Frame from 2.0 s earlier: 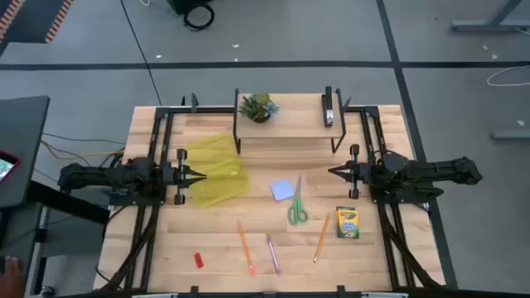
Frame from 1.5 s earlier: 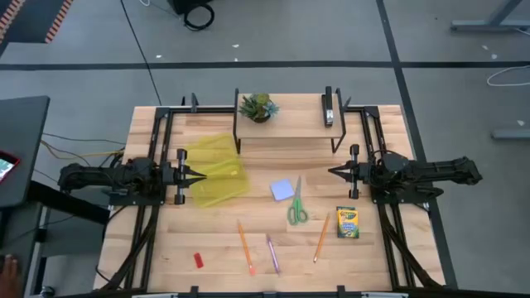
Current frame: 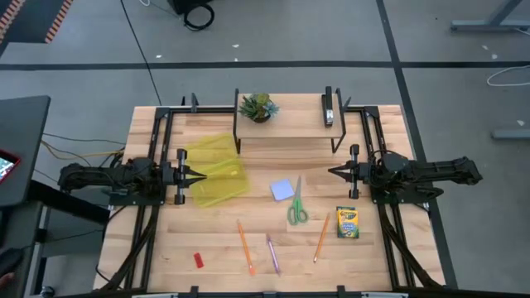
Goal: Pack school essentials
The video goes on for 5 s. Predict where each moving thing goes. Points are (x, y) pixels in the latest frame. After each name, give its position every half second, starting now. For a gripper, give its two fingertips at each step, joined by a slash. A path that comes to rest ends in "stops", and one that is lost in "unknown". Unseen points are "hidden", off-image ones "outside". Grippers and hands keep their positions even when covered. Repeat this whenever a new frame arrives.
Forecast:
robot's left gripper: (207, 176)/(206, 178) (207, 177)/(206, 178) (207, 176)/(206, 178) (207, 176)/(206, 178) (207, 176)/(206, 178) (205, 173)/(205, 174) (205, 173)/(205, 174) (205, 173)/(205, 174) (206, 173)/(204, 174) (201, 166)/(200, 171) (196, 161)/(195, 166)
robot's right gripper: (328, 170)/(328, 169) (328, 170)/(328, 169) (328, 168)/(328, 168) (328, 165)/(328, 165) (328, 165)/(328, 165) (324, 171)/(324, 171) (315, 175)/(315, 175) (293, 186)/(294, 186) (289, 195)/(293, 189) (288, 199)/(295, 194) (287, 197)/(296, 195)

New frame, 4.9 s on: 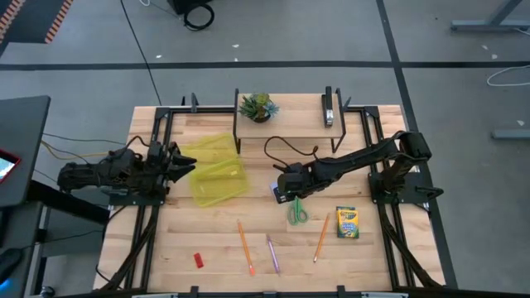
robot's right gripper: (287, 196)/(295, 194) (284, 192)/(293, 190) (287, 192)/(297, 189) (292, 195)/(303, 194) (290, 198)/(301, 197) (290, 204)/(300, 204) (291, 198)/(301, 198) (291, 201)/(301, 200) (291, 205)/(301, 204) stops

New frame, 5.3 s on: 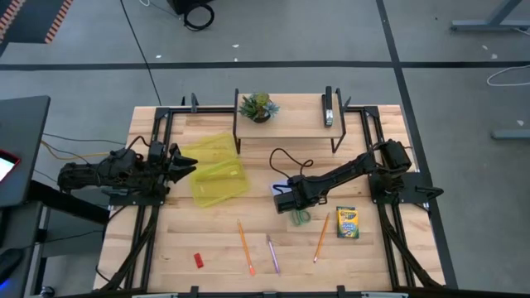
green-handled scissors: (297, 205) (297, 206) (296, 209) (295, 211) (293, 212) (286, 212) (272, 205) (255, 191) (241, 172) (232, 162) (224, 156)
robot's left gripper: (198, 162)/(196, 168) (198, 162)/(196, 168) (197, 161)/(196, 168) (197, 161)/(196, 168) (197, 161)/(195, 168) (197, 161)/(195, 168) (197, 161)/(195, 168) (194, 162)/(190, 169) (196, 178)/(192, 184) (197, 189)/(193, 194) (195, 202)/(192, 206)
robot's right gripper: (295, 205)/(302, 205) (294, 205)/(301, 203) (295, 207)/(302, 205) (289, 206)/(296, 204) (290, 211)/(297, 209) (284, 211)/(290, 208) (270, 204)/(276, 201) (250, 193)/(255, 190) (238, 173)/(242, 169) (230, 162)/(234, 157) (224, 154)/(227, 148)

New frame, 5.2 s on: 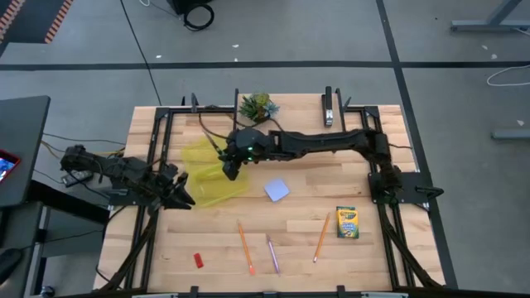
green-handled scissors: (221, 153) (219, 168) (221, 176) (224, 182) (225, 187) stops
robot's left gripper: (194, 205)/(191, 208) (191, 211)/(188, 214) (191, 211)/(188, 214) (191, 211)/(188, 213) (191, 211)/(188, 213) (191, 211)/(188, 213) (192, 210)/(189, 213) (199, 198)/(196, 204) (202, 188)/(200, 195) stops
robot's right gripper: (219, 158)/(222, 152) (209, 170)/(212, 164) (216, 181)/(216, 174) (226, 188)/(224, 182) (227, 191)/(224, 183) (228, 191)/(225, 182) (224, 186)/(222, 176) (234, 181)/(235, 171) (246, 190)/(249, 178) (251, 193)/(253, 180) (257, 205)/(258, 192)

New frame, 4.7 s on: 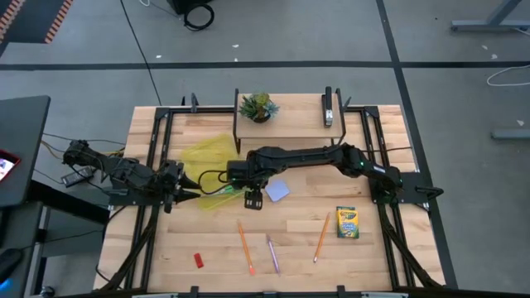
robot's left gripper: (201, 188)/(200, 195) (201, 188)/(200, 195) (202, 187)/(200, 194) (200, 160)/(202, 167) stops
robot's right gripper: (251, 197)/(253, 184) (261, 215)/(261, 202) (275, 204)/(278, 191) (310, 202)/(319, 193) (324, 209)/(341, 203) (339, 217)/(360, 216) (339, 219)/(361, 220) (337, 220)/(358, 221) (337, 221)/(358, 221) (334, 223)/(355, 224) (335, 224)/(352, 224)

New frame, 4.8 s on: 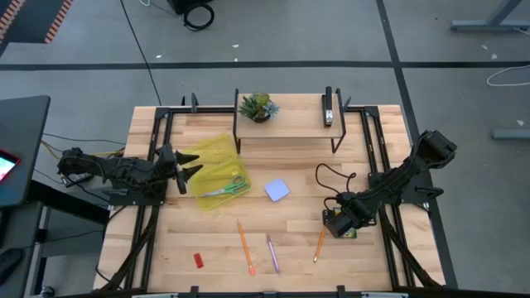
Crayola crayon box: (344, 222) (344, 222) (315, 211) (272, 193) (238, 181) (227, 174) (225, 174) (226, 170) (227, 172) stops
robot's left gripper: (199, 157)/(203, 165) (199, 157)/(203, 166) (199, 157)/(203, 165) (200, 159)/(203, 166) (204, 175)/(203, 182) (199, 199)/(196, 203) (197, 203)/(194, 206) stops
robot's right gripper: (335, 224)/(353, 224) (336, 224)/(353, 223) (305, 211)/(319, 209) (265, 201)/(276, 195) (234, 192)/(244, 181) (225, 183)/(231, 169) (223, 187)/(222, 171) (228, 181)/(224, 165) (229, 182)/(224, 166) stops

